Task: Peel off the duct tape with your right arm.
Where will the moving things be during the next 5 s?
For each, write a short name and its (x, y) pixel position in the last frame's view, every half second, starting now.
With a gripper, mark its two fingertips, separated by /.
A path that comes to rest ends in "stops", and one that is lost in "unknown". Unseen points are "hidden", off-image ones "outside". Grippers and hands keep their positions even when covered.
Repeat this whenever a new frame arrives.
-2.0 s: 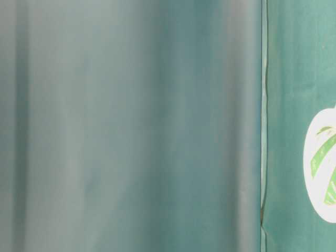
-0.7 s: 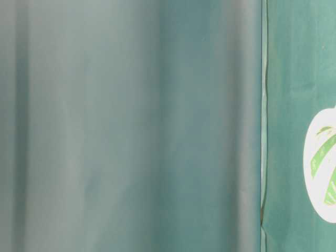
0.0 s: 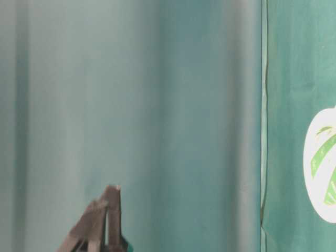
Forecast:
white duct tape roll: (324, 165) (324, 165) (324, 165) (324, 165) (324, 165) (324, 165) (325, 166) (323, 166) (296, 156) (239, 145) (235, 148)
left gripper: (110, 186)/(119, 187) (154, 174)/(154, 190) (212, 172)/(225, 195) (266, 171)/(281, 195) (315, 170)/(319, 193) (335, 169)/(335, 196) (335, 169)/(335, 194) (335, 167)/(335, 179) (320, 160)/(326, 163) (247, 147)/(258, 152) (242, 149)/(251, 154)

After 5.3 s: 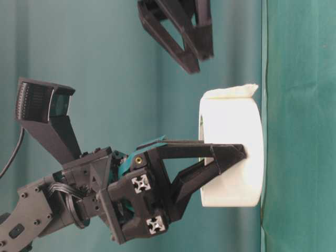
white duct tape roll: (232, 150) (229, 150) (227, 150) (225, 150) (226, 151) (227, 153) (226, 155) (227, 153) stops
left gripper: (238, 150)/(247, 155) (235, 149)/(244, 154) (233, 149)/(242, 153) (231, 149)/(240, 153) (232, 150)/(241, 155) (233, 151)/(241, 157) stops
right gripper: (209, 59)/(195, 73) (214, 72)/(204, 81) (219, 86)/(212, 90) (224, 96)/(219, 95) (223, 90)/(219, 89) (223, 87)/(220, 85) (223, 91)/(220, 90) (226, 97)/(222, 95) stops

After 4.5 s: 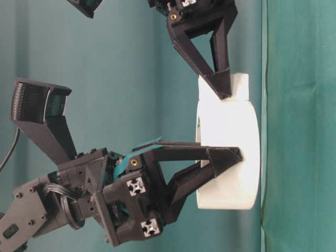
white duct tape roll: (228, 152) (228, 151) (231, 152) (245, 160) (253, 158) (239, 158) (220, 158) (220, 164) (246, 179) (273, 195) (291, 205)
left gripper: (235, 152)/(243, 158) (234, 152)/(243, 158) (238, 154)/(249, 161) (253, 170)/(270, 187) (263, 188)/(285, 214) (261, 205)/(284, 238) (254, 218)/(278, 251) (257, 228)/(280, 251) (277, 240)/(299, 251) (297, 251)/(318, 251) (312, 251)/(333, 251)
right gripper: (226, 98)/(224, 96) (225, 98)/(223, 96) (224, 90)/(221, 89) (217, 83)/(215, 81) (215, 81)/(213, 79) (214, 81)/(213, 79) (214, 80)/(212, 79) (216, 78)/(214, 77) (218, 76)/(217, 74) (221, 74)/(219, 72) (222, 67)/(220, 66)

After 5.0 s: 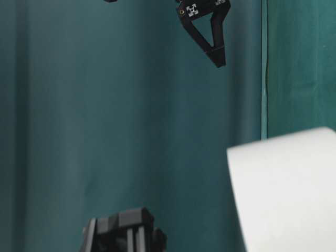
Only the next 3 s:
white duct tape roll: (291, 205) (289, 201) (232, 175) (177, 156) (188, 148) (231, 142) (277, 142)
left gripper: (312, 251)/(333, 251) (305, 251)/(326, 251) (244, 212)/(258, 220) (184, 173)/(192, 181) (195, 159)/(203, 164) (240, 156)/(251, 164) (288, 161)/(304, 172)
right gripper: (222, 67)/(220, 66) (225, 69)/(222, 68) (235, 64)/(228, 60) (244, 58)/(234, 53) (247, 56)/(235, 52) stops

